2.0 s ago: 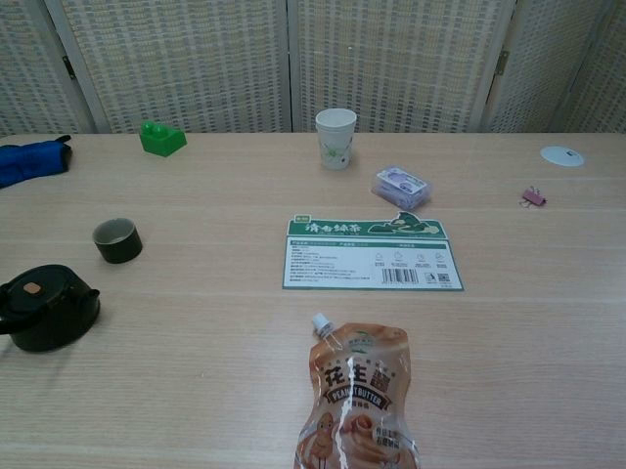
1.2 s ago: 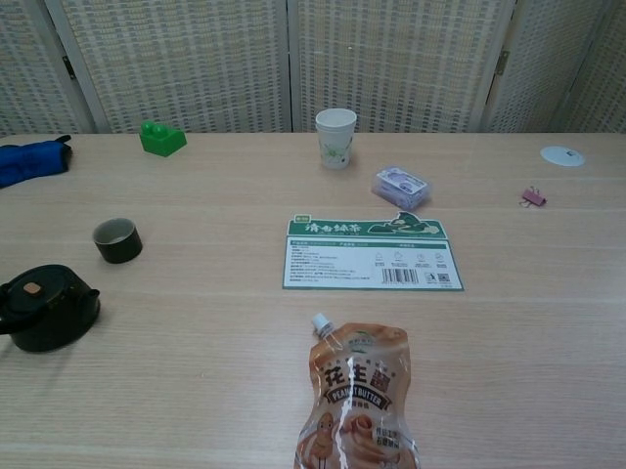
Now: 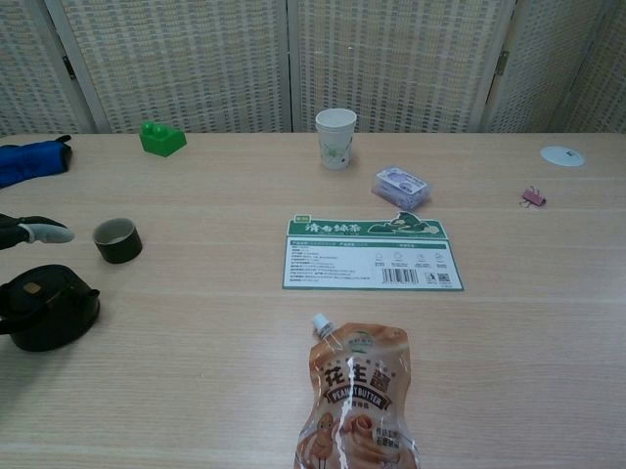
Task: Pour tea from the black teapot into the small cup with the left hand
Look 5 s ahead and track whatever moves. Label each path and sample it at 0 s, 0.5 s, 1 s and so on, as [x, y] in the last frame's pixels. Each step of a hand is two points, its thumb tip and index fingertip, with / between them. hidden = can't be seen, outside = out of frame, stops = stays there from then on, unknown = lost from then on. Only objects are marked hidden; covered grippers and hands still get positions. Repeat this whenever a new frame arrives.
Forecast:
black teapot: [47, 308] [50, 300] [60, 282] [62, 278] [62, 278] [62, 278] [62, 278] [62, 278] [59, 282] stops
left robot hand: [72, 235]/[66, 228] [65, 233]/[56, 225] [60, 216]/[47, 207] [32, 224]/[31, 204] [21, 266]/[6, 218] [23, 275]/[2, 202] [22, 284]/[4, 210] [21, 294]/[8, 221] [21, 306]/[15, 231] [18, 319]/[16, 238] [14, 332]/[17, 248]

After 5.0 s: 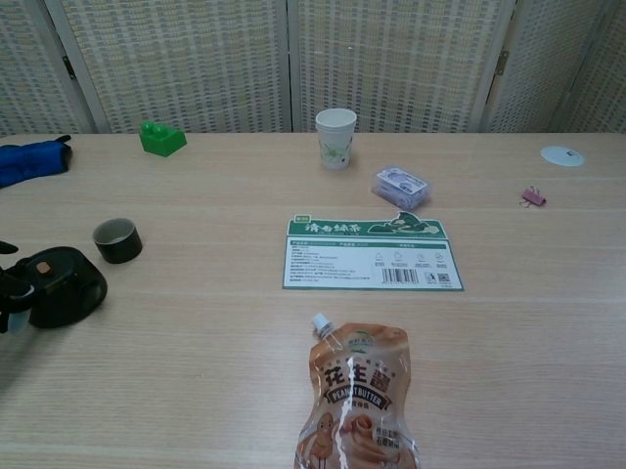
black teapot: [58, 287] [57, 290] [51, 296] [45, 306] [41, 306] [28, 259] [38, 230] [44, 210] [44, 196] [43, 191] [41, 191]
left robot hand: [14, 333]/[17, 249] [3, 341]/[19, 254] [2, 354]/[22, 245] [14, 329]/[30, 227] [28, 266]/[31, 210] [43, 183]/[16, 207] [51, 173]/[28, 183] [63, 163]/[43, 162] [71, 153]/[52, 156] [75, 161]/[58, 162] [79, 170]/[62, 172]

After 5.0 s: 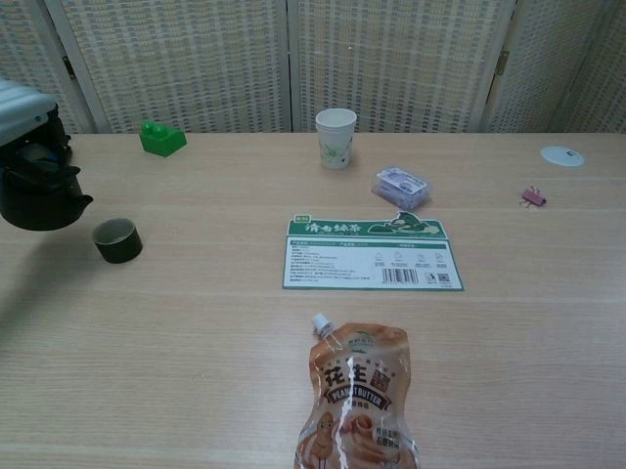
black teapot: [41, 191] [46, 192] [50, 196] [46, 193] [42, 189] [40, 188] [40, 188] [41, 187] [54, 200] [63, 190] [47, 196]
left robot hand: [78, 169]/[62, 171] [87, 177]/[71, 179] [94, 184]/[77, 186] [91, 181]/[75, 182] [89, 178]/[72, 179] [87, 177]/[70, 179] [88, 177]/[71, 179] [89, 177]/[73, 179] [100, 174]/[77, 176] [104, 147]/[75, 154] [65, 112]/[39, 140]

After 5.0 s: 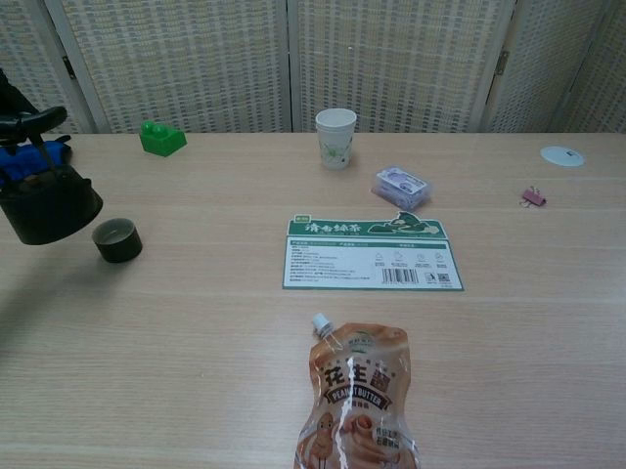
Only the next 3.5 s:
black teapot: [47, 196] [31, 226] [35, 256] [32, 282] [27, 290] stops
left robot hand: [65, 112]/[39, 140] [36, 119]/[16, 152] [48, 169]/[23, 197] [56, 209]/[28, 234] [56, 217]/[32, 248] [47, 209]/[32, 235] [34, 203]/[25, 198] outside

